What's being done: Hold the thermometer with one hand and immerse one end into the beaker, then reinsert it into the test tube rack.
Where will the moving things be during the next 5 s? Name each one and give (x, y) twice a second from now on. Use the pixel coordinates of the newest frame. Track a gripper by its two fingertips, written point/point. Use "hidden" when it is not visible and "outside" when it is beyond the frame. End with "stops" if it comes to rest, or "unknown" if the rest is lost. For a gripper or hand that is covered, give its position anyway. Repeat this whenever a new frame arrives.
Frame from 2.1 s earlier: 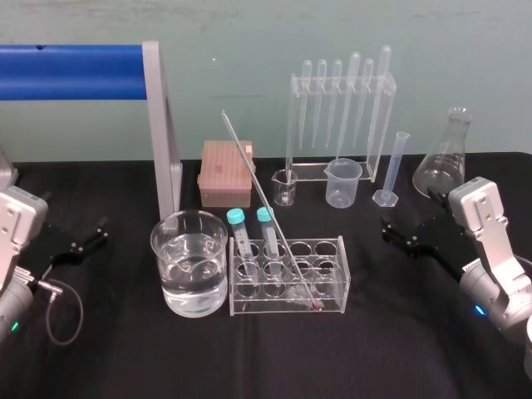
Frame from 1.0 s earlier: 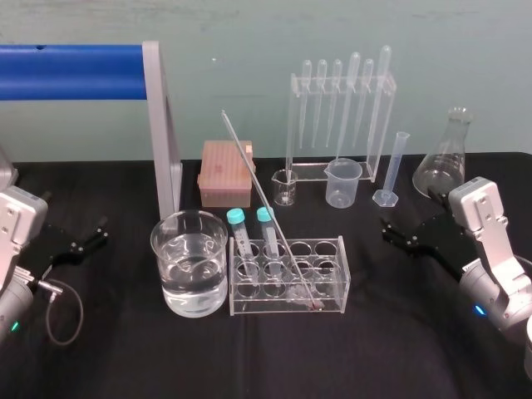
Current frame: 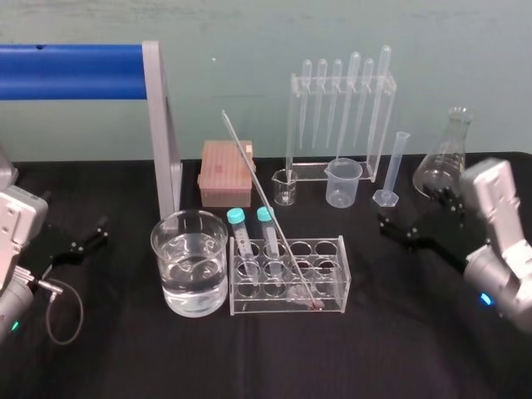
red-tipped glass thermometer: (270, 210) (270, 210) (270, 210) (270, 210) (270, 210) (270, 210) (271, 209) (272, 202) (278, 157) (289, 75) (265, 23)
robot's right gripper: (378, 208)/(421, 185) (326, 170)/(361, 146) (245, 179)/(276, 149) (221, 180)/(253, 151) (221, 178)/(253, 150) (227, 172)/(246, 155) (237, 166)/(242, 161) (238, 164)/(241, 162) (254, 122)/(256, 120) outside outside

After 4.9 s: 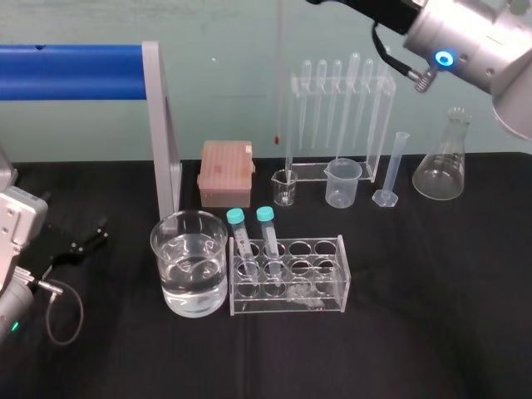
red-tipped glass thermometer: (279, 22) (206, 29) (167, 103) (171, 139) (175, 173) (178, 179) (179, 182) (178, 184) (179, 186) stops
robot's right gripper: outside outside (136, 45)/(138, 42) (141, 93)/(142, 90) (145, 130)/(146, 127) (148, 138)/(149, 135) (147, 140)/(149, 137) (147, 143)/(149, 140) (148, 145)/(149, 143) (147, 148)/(149, 145) (146, 151)/(148, 148)

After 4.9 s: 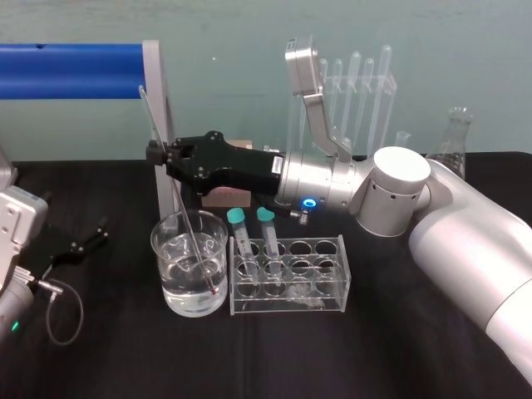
red-tipped glass thermometer: (178, 190) (180, 191) (179, 192) (178, 193) (178, 194) (178, 194) (178, 183) (211, 47) (286, 18) (310, 85) (305, 140)
robot's right gripper: (146, 150)/(148, 148) (148, 152)/(149, 149) (148, 150)/(149, 148) (147, 152)/(148, 150) (146, 154)/(148, 151) (147, 153)/(148, 150) (146, 151)/(148, 149) outside outside (305, 40)/(308, 38) (285, 97)/(288, 95)

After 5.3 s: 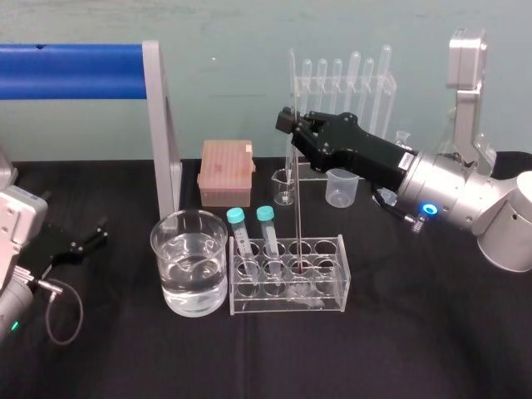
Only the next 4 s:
red-tipped glass thermometer: (296, 161) (292, 181) (286, 195) (284, 203) (283, 208) (272, 213) (264, 215) stops
robot's right gripper: (278, 116)/(281, 114) (273, 137)/(275, 135) (263, 155)/(265, 152) (258, 164)/(260, 162) (257, 167)/(259, 165) (249, 172)/(260, 158) (257, 158)/(281, 129) (369, 152)/(413, 137) (373, 179)/(417, 166)

